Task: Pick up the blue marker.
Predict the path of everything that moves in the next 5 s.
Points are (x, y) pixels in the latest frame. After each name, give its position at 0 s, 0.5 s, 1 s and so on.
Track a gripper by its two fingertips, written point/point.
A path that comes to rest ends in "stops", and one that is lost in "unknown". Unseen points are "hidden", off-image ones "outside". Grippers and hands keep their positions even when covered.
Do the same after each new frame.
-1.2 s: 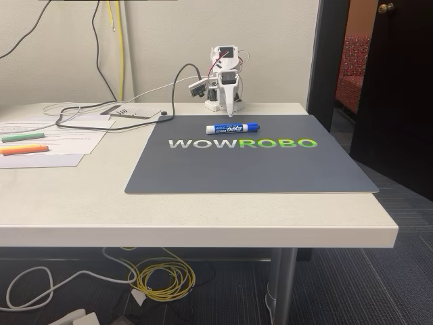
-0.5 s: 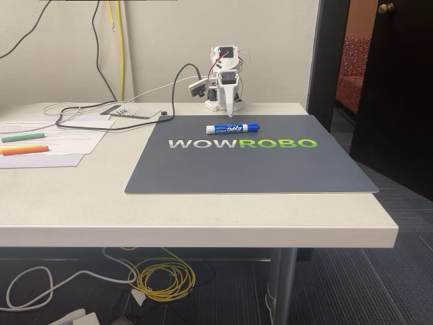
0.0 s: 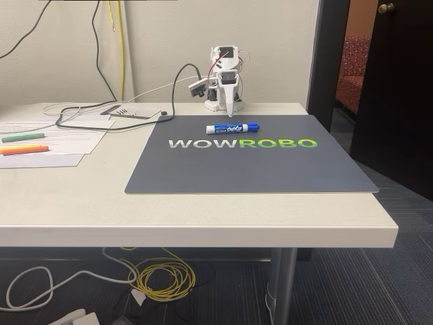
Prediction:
blue Expo marker: (233, 129) (233, 129) (233, 129) (233, 129) (233, 129) (232, 128) (232, 127) (232, 126) (232, 115) (232, 97) (232, 77)
gripper: (231, 115)/(231, 115) (231, 115)/(231, 115) (226, 112)/(226, 112) (227, 118)/(227, 118) (229, 122)/(229, 122) (229, 127)/(230, 129) (233, 130)/(233, 133) (233, 130)/(233, 132) (234, 115)/(235, 115) (233, 95)/(233, 93) (232, 84)/(233, 81)

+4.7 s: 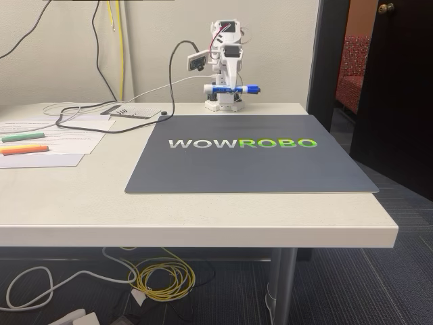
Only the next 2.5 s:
blue Expo marker: (232, 89) (231, 68) (231, 48) (231, 39) stops
gripper: (233, 93)/(233, 90) (233, 68)/(233, 64) (231, 43)/(231, 38) stops

